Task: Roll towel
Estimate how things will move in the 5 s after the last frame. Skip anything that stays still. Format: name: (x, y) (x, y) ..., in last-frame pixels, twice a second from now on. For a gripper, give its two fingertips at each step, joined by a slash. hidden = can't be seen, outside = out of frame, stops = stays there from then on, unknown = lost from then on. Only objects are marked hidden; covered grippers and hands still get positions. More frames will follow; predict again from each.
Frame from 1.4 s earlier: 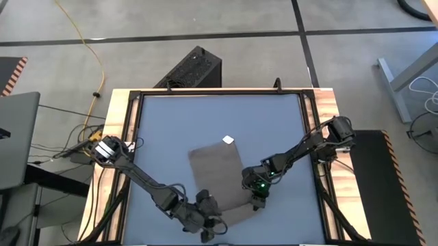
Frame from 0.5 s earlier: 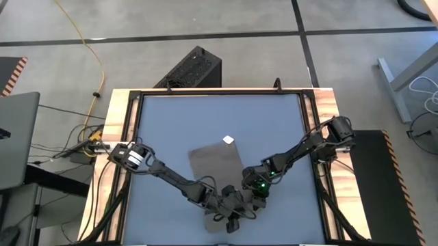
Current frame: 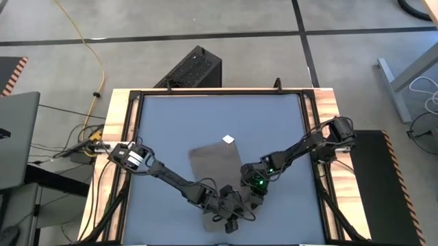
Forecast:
gray towel: (221, 185) (221, 186) (221, 187) (221, 187) (221, 187) (221, 186) (221, 186) (221, 186) (221, 189) (224, 200) (226, 199)
robot's left gripper: (241, 212)/(242, 217) (239, 213)/(240, 218) (238, 215)/(239, 220) (238, 216)/(239, 221) (239, 215)/(240, 220) (228, 222)/(228, 227) (218, 219)/(218, 225) (213, 215)/(213, 227) (209, 222)/(209, 225) (206, 238)/(206, 239) (204, 235)/(204, 237)
robot's right gripper: (252, 206)/(253, 202) (261, 193)/(262, 186) (263, 223)/(258, 214) (251, 226)/(247, 217) (253, 214)/(249, 205) (254, 210)/(251, 201) (253, 210)/(250, 201) (252, 209)/(250, 200) (252, 210)/(252, 208) (253, 215)/(252, 213) (254, 218)/(255, 217)

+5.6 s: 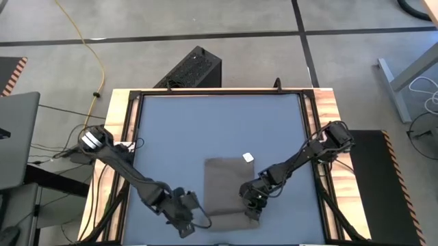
robot's left gripper: (192, 217)/(193, 220) (223, 222)/(223, 223) (220, 216)/(220, 216) (220, 214)/(220, 214) (221, 208)/(221, 208) (220, 207)/(220, 207) (219, 207)/(219, 207) (219, 208)/(219, 208) (221, 201)/(221, 201) (215, 211)/(215, 211) (217, 204)/(216, 213)
robot's right gripper: (253, 213)/(253, 211) (252, 212)/(253, 210) (250, 212)/(251, 211) (251, 215)/(255, 210) (263, 204)/(267, 198) (257, 218)/(255, 207) (254, 218)/(252, 207) (255, 213)/(255, 207) (253, 213)/(253, 211) (252, 210)/(252, 208) (251, 207)/(252, 205)

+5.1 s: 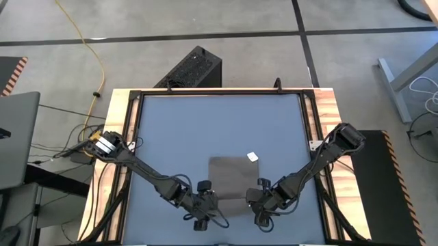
gray towel: (234, 187) (234, 187) (233, 190) (235, 190) (237, 186) (238, 186) (238, 186) (238, 186) (241, 185) (244, 185) (245, 184)
robot's left gripper: (218, 205)/(217, 216) (215, 204)/(215, 215) (213, 216)/(213, 217) (211, 206)/(211, 207) (206, 196)/(207, 200) (229, 200)/(229, 203) (226, 202)/(226, 202) stops
robot's right gripper: (252, 207)/(252, 205) (252, 207)/(252, 205) (255, 209)/(256, 207) (257, 205)/(258, 204) (258, 203)/(259, 201) (258, 202)/(259, 201) (256, 205)/(257, 203) (256, 206)/(259, 202) (264, 203)/(269, 196) (270, 199)/(274, 191) (266, 209)/(267, 199)

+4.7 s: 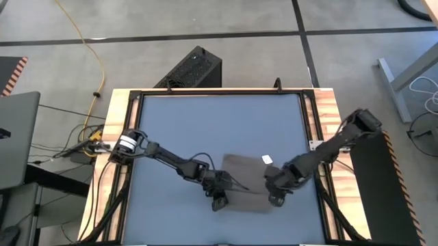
gray towel: (246, 184) (245, 184) (244, 183) (244, 182) (244, 182) (244, 182) (244, 190) (243, 197) (246, 201) (248, 204) (250, 205)
robot's left gripper: (224, 203)/(224, 203) (223, 200)/(223, 200) (221, 199)/(221, 199) (226, 194)/(226, 194) (222, 204)/(219, 210) (221, 198)/(217, 210) (216, 195)/(215, 197) (212, 219)/(212, 219) (208, 218)/(208, 218) (209, 208)/(209, 210) (226, 217)/(225, 220)
robot's right gripper: (275, 195)/(279, 187) (263, 219)/(263, 208) (262, 211)/(262, 201) (262, 207)/(262, 200) (261, 207)/(261, 201) (261, 207)/(261, 202) (263, 211)/(263, 208) (267, 224)/(268, 222) (265, 227)/(266, 225) (269, 229)/(270, 228) (269, 229)/(270, 228)

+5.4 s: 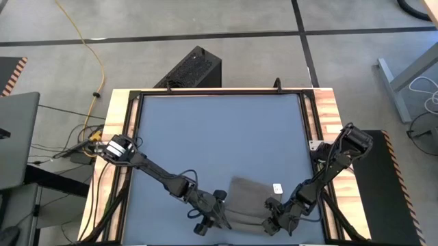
gray towel: (251, 206) (252, 206) (252, 206) (250, 205) (247, 201) (247, 196) stops
robot's left gripper: (226, 220)/(222, 227) (227, 220)/(222, 232) (227, 214)/(226, 218) (220, 212)/(220, 213) (218, 208)/(218, 208) (222, 202)/(222, 203) (218, 195)/(219, 197) (236, 194)/(236, 197) (239, 208)/(239, 211) (238, 202)/(238, 204) (235, 201)/(235, 201)
robot's right gripper: (268, 229)/(269, 228) (267, 228)/(269, 228) (268, 230)/(270, 230) (267, 232)/(269, 231) (266, 228)/(267, 228) (269, 219)/(270, 218) (269, 217)/(271, 216) (268, 216)/(270, 215) (268, 216)/(269, 215) (267, 216)/(270, 215) (267, 215)/(273, 214)

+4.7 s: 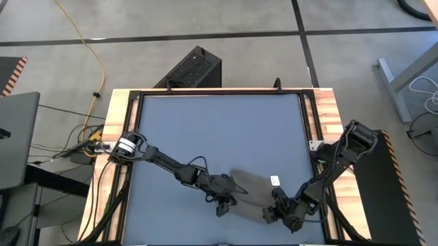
robot's left gripper: (236, 202)/(236, 203) (235, 199)/(235, 199) (234, 198)/(234, 198) (233, 198)/(233, 198) (234, 197)/(234, 197) (234, 195)/(234, 195) (234, 195)/(234, 195) (234, 196)/(234, 196) (233, 196)/(233, 196) (232, 196)/(232, 196) (234, 191)/(234, 191)
robot's right gripper: (266, 216)/(271, 215) (271, 214)/(277, 212) (275, 210)/(282, 207) (278, 208)/(284, 205) (271, 200)/(274, 196) (265, 219)/(265, 209) (268, 210)/(268, 200) (266, 207)/(266, 197) (263, 193)/(264, 187) (269, 201)/(269, 201) (271, 203)/(272, 202)

